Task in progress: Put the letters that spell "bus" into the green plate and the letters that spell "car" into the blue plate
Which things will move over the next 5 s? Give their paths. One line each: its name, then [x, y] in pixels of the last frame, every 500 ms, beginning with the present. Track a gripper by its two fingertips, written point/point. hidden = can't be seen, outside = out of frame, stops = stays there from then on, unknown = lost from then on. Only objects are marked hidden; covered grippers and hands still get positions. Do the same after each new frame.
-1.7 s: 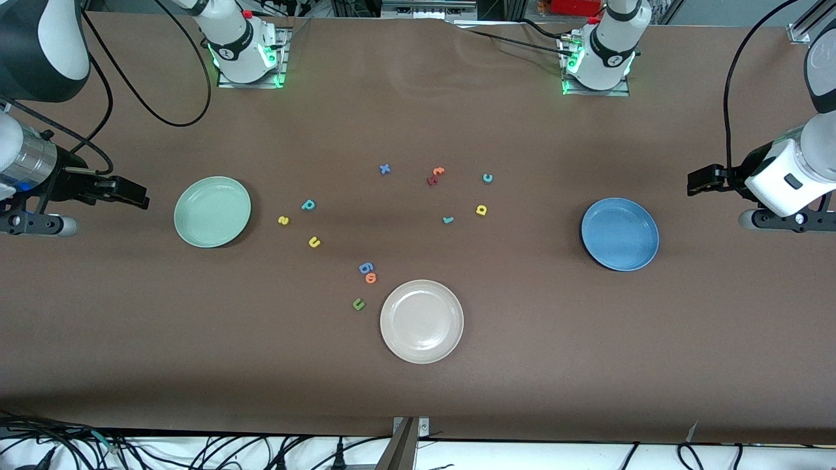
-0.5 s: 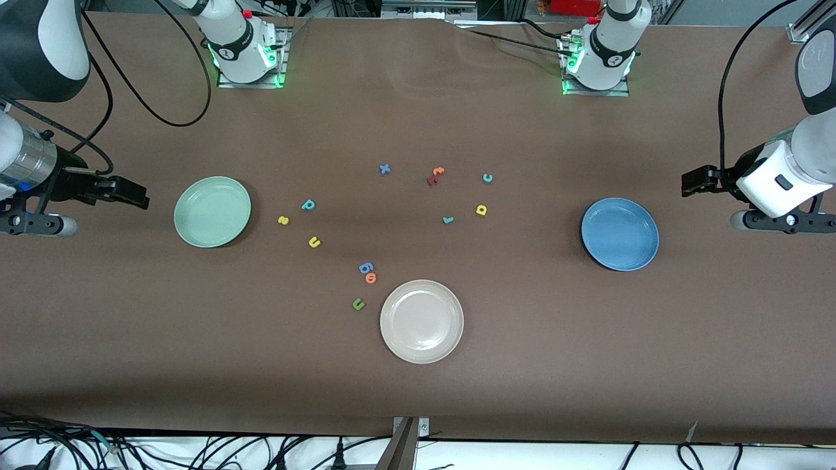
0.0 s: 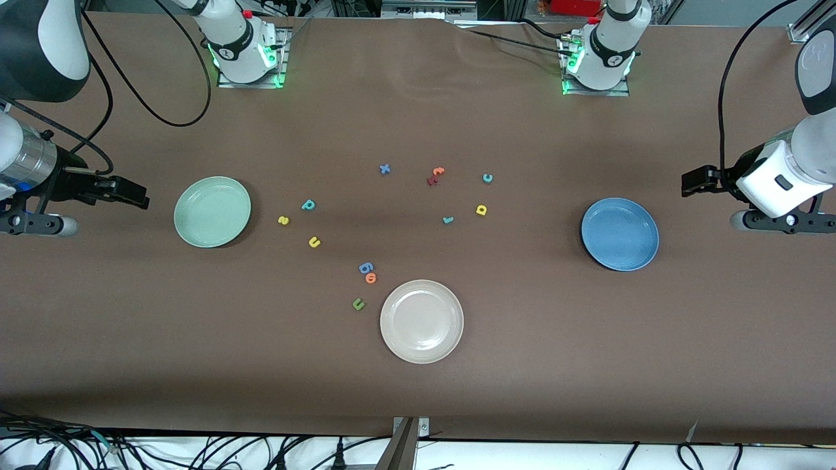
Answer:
robot's right gripper: [98, 201]/[145, 204] [98, 201]/[145, 204] [98, 201]/[145, 204] [98, 201]/[145, 204] [98, 201]/[145, 204] [93, 201]/[140, 205] [89, 200]/[136, 205] [90, 200]/[137, 205] [91, 200]/[138, 205] [93, 201]/[140, 205] [132, 200]/[176, 210]

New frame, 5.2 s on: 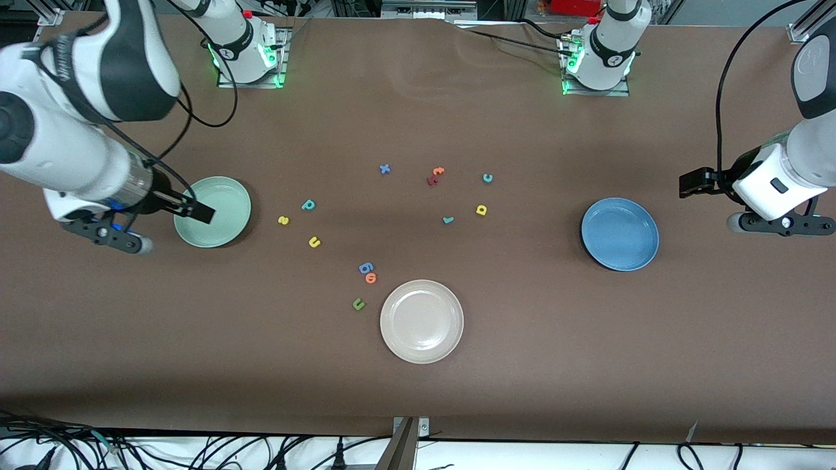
robot's left gripper: [681, 192]/[730, 194] [616, 205]/[662, 206] [552, 220]/[592, 219] [496, 210]/[531, 208] [472, 209]/[505, 207] [467, 211]/[499, 209] [465, 208]/[495, 206] [464, 208]/[490, 207] [466, 208]/[486, 207] stops
robot's right gripper: [168, 202]/[209, 218] [241, 203]/[273, 227] [286, 196]/[312, 217] [291, 189]/[314, 208] [294, 193]/[315, 210] [299, 196]/[316, 210] [305, 201]/[312, 206] [289, 196]/[297, 202] [221, 196]/[230, 202] [197, 200]/[207, 204] [191, 202]/[211, 208]

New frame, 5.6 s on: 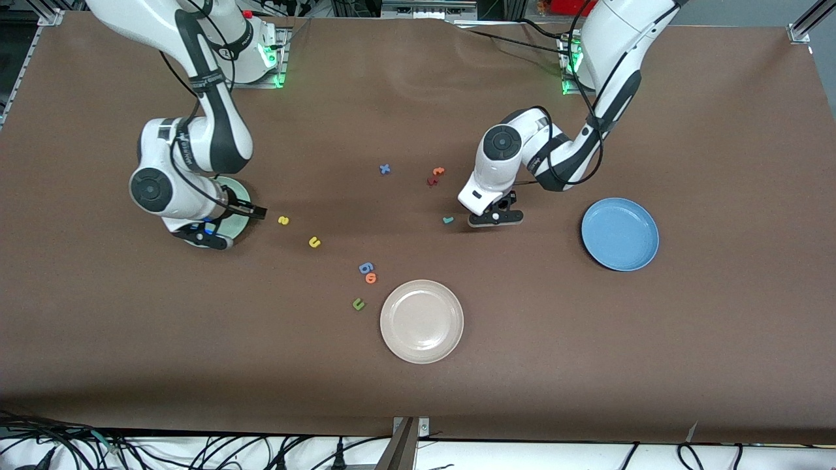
robot's left gripper: [477, 211]/[487, 211] [499, 218]/[509, 218] [556, 224]/[567, 225] [602, 226]/[613, 229] [604, 223]/[623, 229] [578, 222]/[614, 230] [522, 212]/[555, 216] [482, 189]/[515, 193] [474, 178]/[506, 183] [475, 176]/[506, 180] [472, 175]/[499, 176]
robot's right gripper: [227, 202]/[260, 211] [257, 206]/[289, 213] [265, 210]/[294, 215] [268, 215]/[296, 219] [276, 218]/[291, 220] [279, 219]/[288, 220] [241, 209]/[250, 212] [208, 197]/[218, 199] [203, 198]/[218, 202] [215, 206]/[248, 213] [260, 219]/[293, 229]

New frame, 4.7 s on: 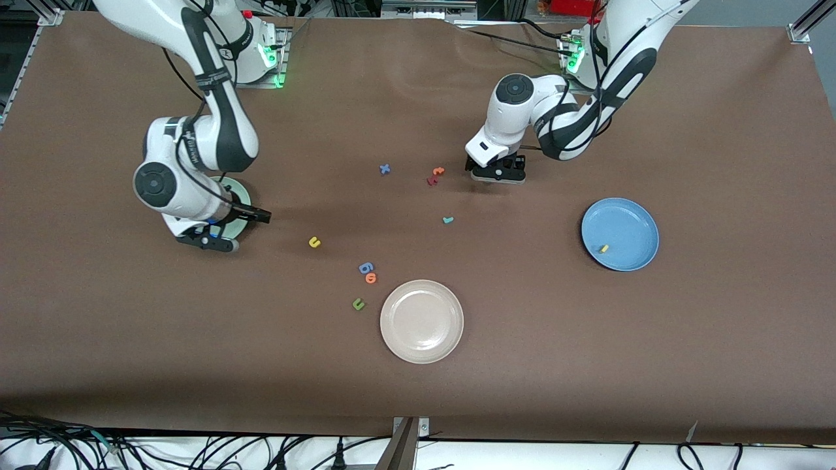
yellow letter u: [313, 242] [313, 242] [313, 242] [313, 242] [313, 242] [313, 242] hidden hidden [226, 215] hidden hidden
robot's left gripper: [473, 176]/[503, 178] [473, 175]/[498, 176] [477, 177]/[494, 178] [478, 177]/[491, 178] [480, 177]/[489, 178] [491, 191]/[500, 191] [521, 205]/[531, 206] [580, 220]/[590, 223] [614, 226]/[624, 230] [603, 226]/[631, 235] [508, 227]/[542, 231]
robot's right gripper: [232, 211]/[265, 218] [276, 219]/[307, 231] [295, 228]/[324, 241] [301, 233]/[328, 249] [305, 235]/[331, 251] [307, 237]/[329, 250] [315, 244]/[322, 248] [287, 229]/[295, 234] [233, 202]/[242, 206] [216, 195]/[225, 198] [218, 195]/[228, 199]

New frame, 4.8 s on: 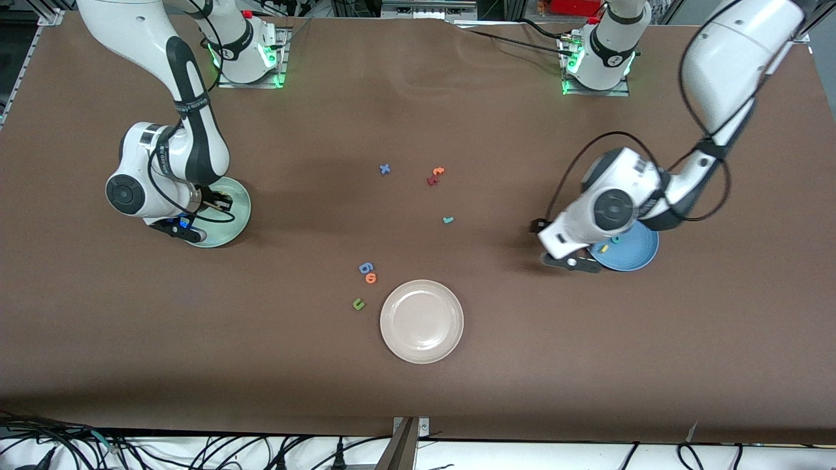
robot's left gripper: [535, 231]/[569, 236] [463, 222]/[497, 222] [435, 212]/[466, 205] [429, 221]/[458, 212] [434, 222]/[456, 215] [438, 221]/[454, 215] [441, 219]/[453, 215] [442, 219]/[452, 216] [442, 219]/[452, 216] [447, 220]/[456, 216] [463, 229]/[473, 226]
robot's right gripper: [219, 195]/[227, 199] [210, 194]/[234, 202] [178, 197]/[212, 209] [131, 191]/[173, 202] [113, 185]/[157, 194] [113, 194]/[158, 200] [93, 196]/[139, 198] [100, 198]/[146, 199] [84, 197]/[129, 201] stops

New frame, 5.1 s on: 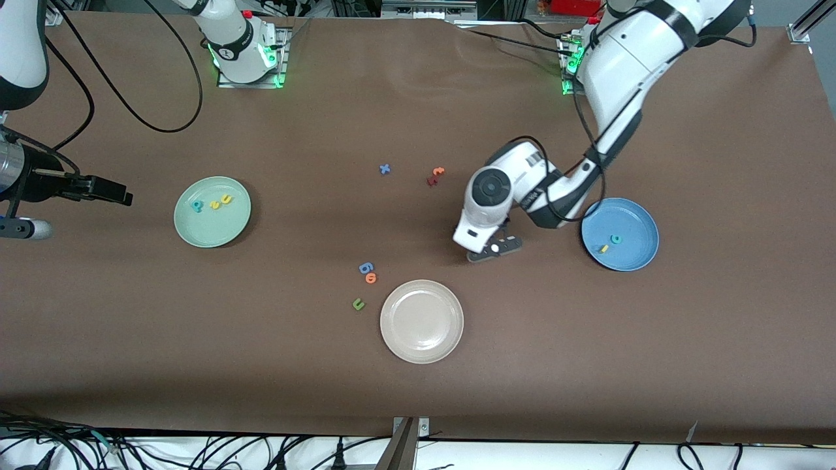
robot's left gripper: [472, 233]/[482, 230] [533, 249]/[544, 248] [581, 244]/[593, 246] [616, 244]/[631, 250] [614, 240]/[649, 253] [639, 232]/[678, 242] [677, 213]/[723, 215] [706, 181]/[759, 179] [701, 181]/[752, 177] stops

